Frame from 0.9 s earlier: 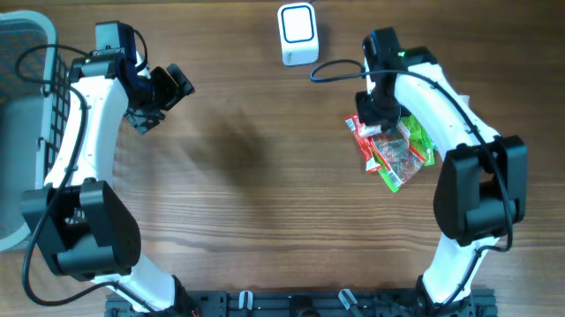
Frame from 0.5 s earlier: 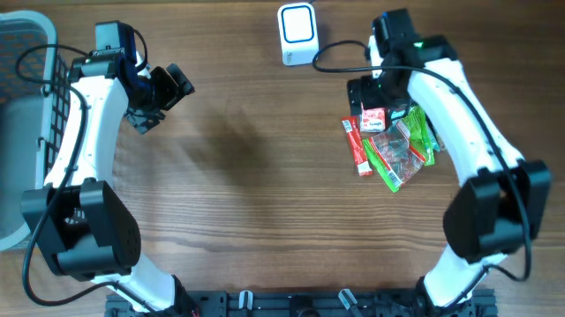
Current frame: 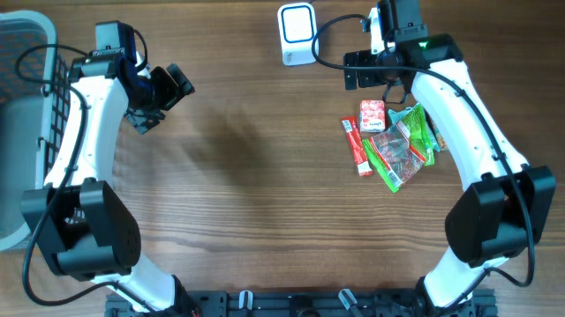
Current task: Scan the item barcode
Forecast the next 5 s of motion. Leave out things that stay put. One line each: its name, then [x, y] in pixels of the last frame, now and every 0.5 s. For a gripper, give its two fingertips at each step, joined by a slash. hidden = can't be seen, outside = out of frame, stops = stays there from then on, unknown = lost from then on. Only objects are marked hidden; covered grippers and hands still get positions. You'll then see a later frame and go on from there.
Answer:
robot's left gripper: [161, 119]/[192, 91] [161, 119]/[192, 91] [161, 119]/[192, 91] [161, 119]/[192, 91] [161, 119]/[192, 91] [161, 119]/[192, 91] [159, 116]/[191, 88] [67, 138]/[120, 119] [70, 221]/[127, 216] [109, 154]/[160, 161] [148, 166]/[188, 162]
robot's right gripper: [347, 73]/[390, 67] [375, 42]/[432, 33] [489, 161]/outside [437, 159]/[501, 151] [384, 172]/[430, 157] stops

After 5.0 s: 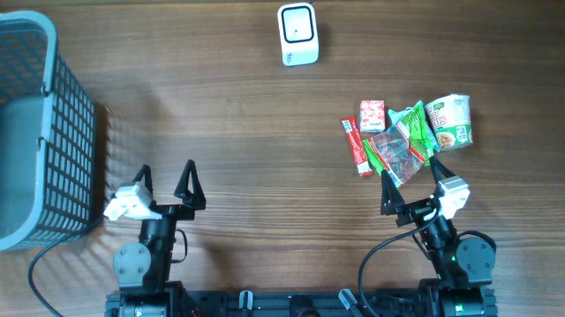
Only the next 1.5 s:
robot's left gripper: [148, 166]/[188, 162] [152, 166]/[200, 169] stops

